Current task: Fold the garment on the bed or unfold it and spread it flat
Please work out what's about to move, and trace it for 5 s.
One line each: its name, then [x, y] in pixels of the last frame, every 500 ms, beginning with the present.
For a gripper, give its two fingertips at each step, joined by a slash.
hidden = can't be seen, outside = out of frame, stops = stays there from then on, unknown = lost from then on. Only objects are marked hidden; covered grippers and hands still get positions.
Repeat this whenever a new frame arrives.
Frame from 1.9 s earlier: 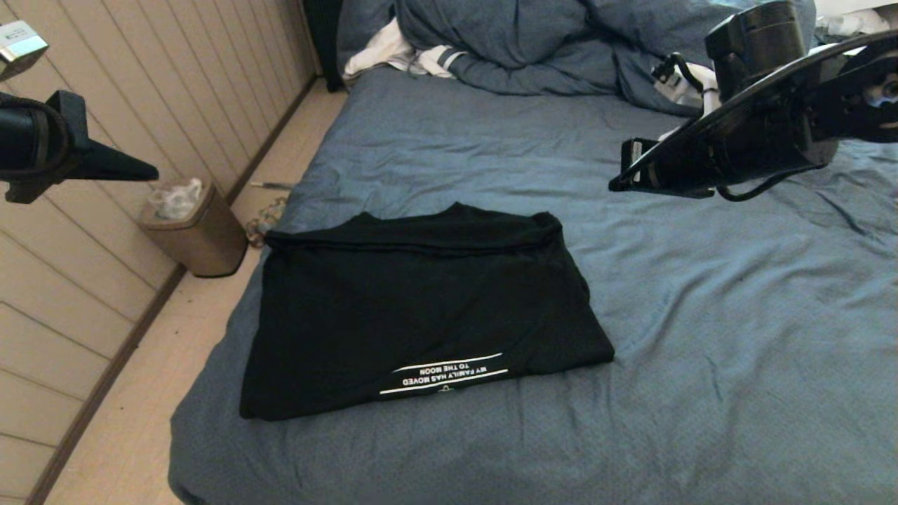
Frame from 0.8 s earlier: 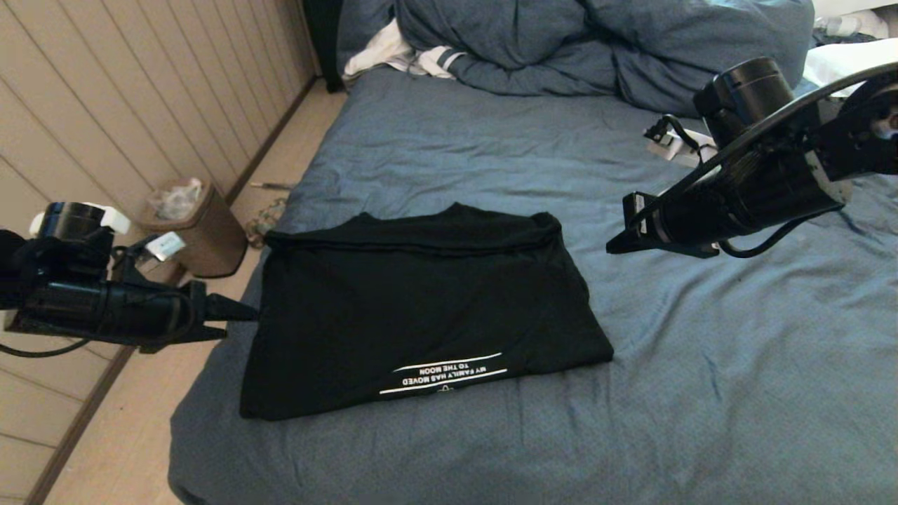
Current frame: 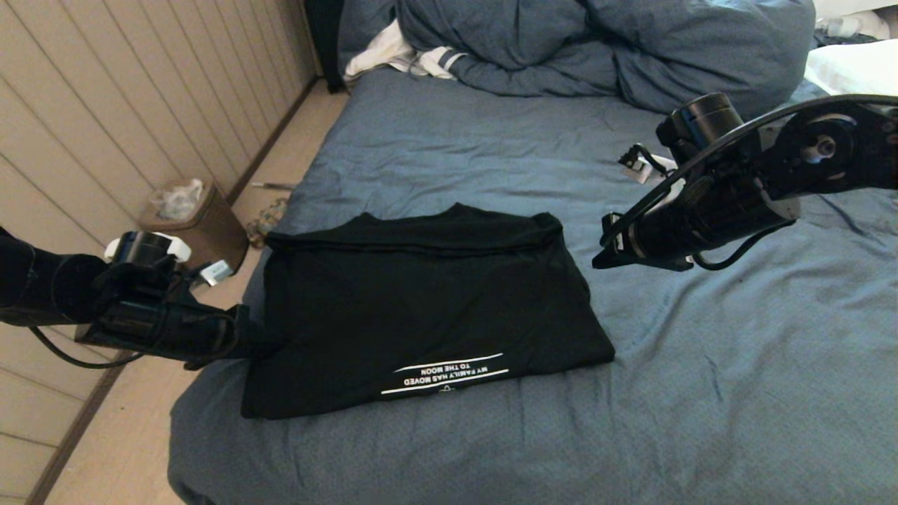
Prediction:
black printed T-shirt: [420, 307] [420, 307] [420, 307] [420, 307] [420, 307] [420, 307] [420, 307] [420, 311] [420, 315] [421, 321] [423, 326]
robot's left gripper: [274, 355]/[291, 347] [286, 353]/[291, 351] [288, 351]/[288, 351] [287, 350]/[288, 350] [286, 349]/[287, 348] [286, 350]/[286, 350] [286, 352]/[287, 352] [282, 352]/[283, 352] [262, 361]/[263, 360] [247, 369]/[247, 369] [234, 371]/[235, 371]
robot's right gripper: [593, 263]/[595, 264] [590, 265]/[592, 265] [584, 280]/[586, 280] [566, 284]/[598, 288] [558, 284]/[607, 290] [539, 295]/[593, 301] [537, 306]/[564, 308] [553, 308]/[555, 308] [567, 316]/[570, 316] [575, 311]/[578, 312] [585, 315]/[587, 316]

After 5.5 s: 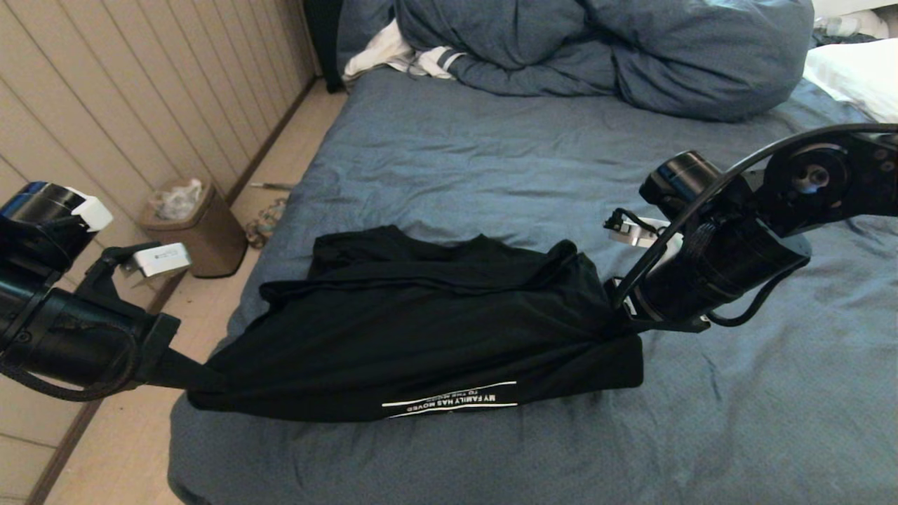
black printed T-shirt: [425, 332] [425, 338] [426, 342] [427, 345] [428, 348] [431, 351] stops
robot's left gripper: [222, 386]/[223, 386] [202, 398]/[202, 398] [203, 406]/[204, 405] [215, 418]/[216, 418] [232, 413]/[234, 413] [203, 395]/[236, 391] [185, 350]/[231, 341] [227, 324]/[275, 308] [240, 333]/[288, 315] [240, 344]/[287, 323] [238, 346]/[284, 326]
robot's right gripper: [600, 337]/[604, 337] [611, 342]/[614, 342] [612, 355]/[615, 355] [607, 370]/[610, 370] [594, 373]/[600, 373] [579, 356]/[621, 355] [569, 298]/[623, 303] [537, 285]/[593, 292] [544, 293]/[563, 295] [536, 270]/[538, 270] [523, 222]/[525, 223]

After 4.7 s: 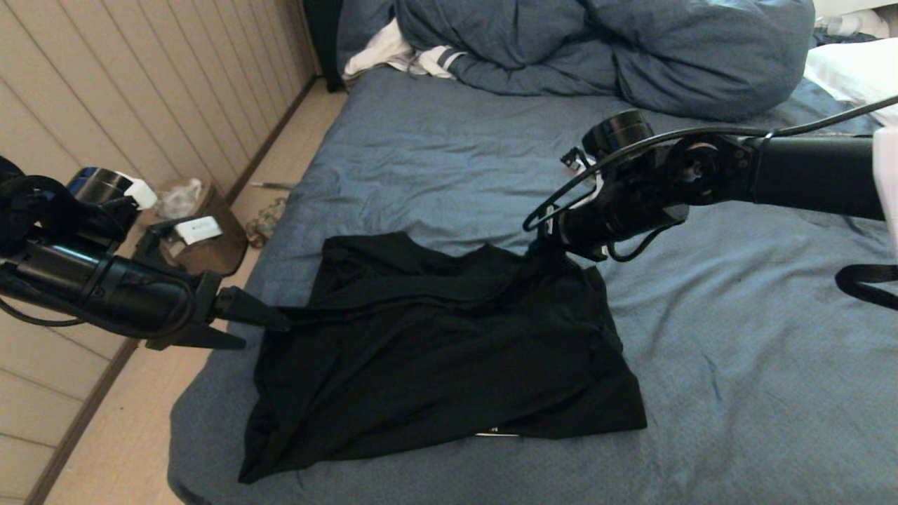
robot's left gripper: [238, 346]/[285, 325] [239, 348]/[286, 328] [247, 349]/[293, 330] [253, 350]/[300, 327] [263, 358]/[309, 335] [269, 339]/[314, 310] [278, 335]/[308, 315] [288, 317]/[289, 317] [280, 294]/[281, 293] [277, 249]/[278, 249] [283, 242]/[283, 241]
robot's right gripper: [528, 249]/[529, 249] [525, 208]/[526, 209] [529, 207]/[530, 208] [569, 223]/[571, 223] [606, 229]/[608, 229] [605, 227]/[607, 228] [603, 224]/[605, 224] [598, 230]/[600, 230] [596, 230]/[598, 230] [595, 217]/[597, 218] [575, 206]/[577, 206]

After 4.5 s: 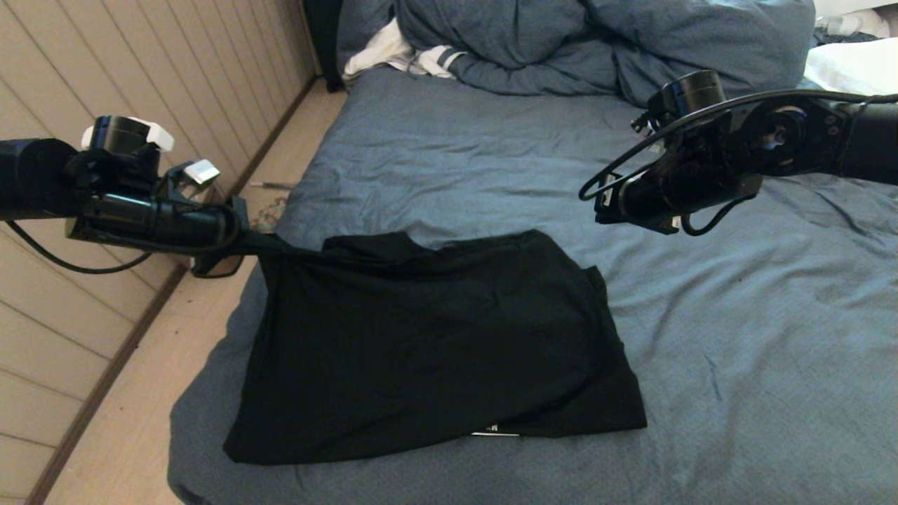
robot's left gripper: [277, 250]/[278, 250] [282, 243]/[283, 242] [286, 241]/[287, 241] [271, 249]/[289, 238] [244, 253]/[268, 238] [237, 302]/[237, 302] [247, 319]/[247, 319] [254, 325]/[255, 324] [262, 329]/[262, 328] [270, 336]/[270, 335] [273, 340]/[274, 340]
robot's right gripper: [596, 218]/[598, 219] [576, 206]/[578, 206] [568, 207]/[570, 207] [566, 212]/[568, 212] [569, 219]/[571, 220] [589, 261]/[591, 261] [573, 287]/[611, 289] [556, 327]/[610, 327] [547, 324]/[582, 324] [563, 317]/[565, 317] [581, 292]/[584, 292]

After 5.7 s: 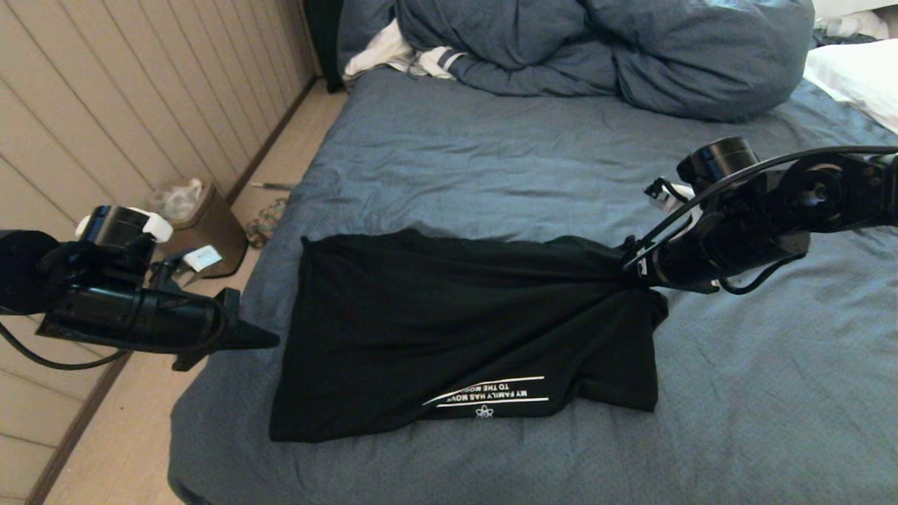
black printed T-shirt: [470, 330] [501, 327] [525, 324] [552, 321] [575, 319] [565, 321] [535, 326] [504, 331] [491, 332] stops
robot's right gripper: [626, 284]/[629, 284] [656, 277]/[658, 277] [683, 266]/[686, 267] [705, 262]/[707, 262] [741, 262]/[743, 262] [687, 251]/[689, 252] [547, 258]/[550, 258] [473, 278]/[475, 278] [437, 297]/[440, 296] [411, 298]/[414, 298] [390, 310]/[422, 303]

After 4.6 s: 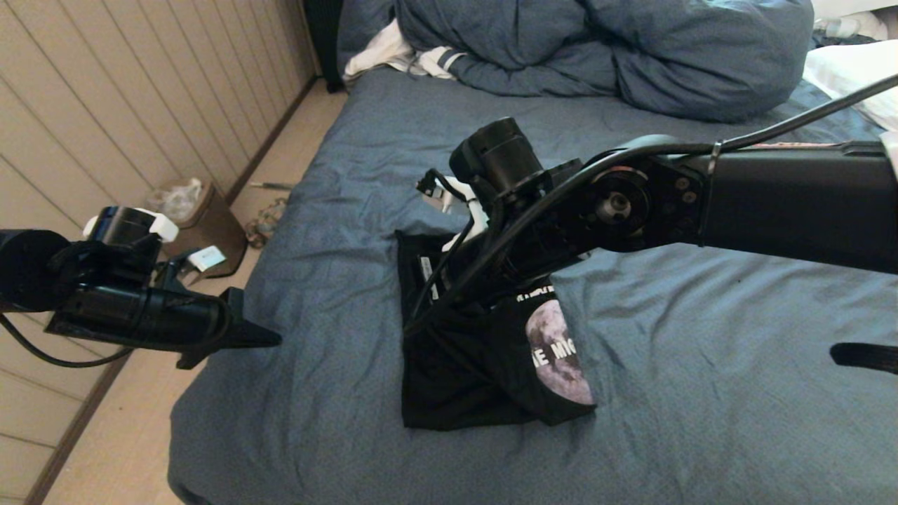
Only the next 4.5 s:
robot's right gripper: [408, 300]/[410, 300] [387, 312]/[426, 303] [402, 286]/[445, 280] [488, 270]/[490, 269] [502, 294]/[504, 293] [487, 330]/[489, 330] [453, 386]/[455, 386] outside [440, 394]/[442, 393] [476, 287]/[478, 287]

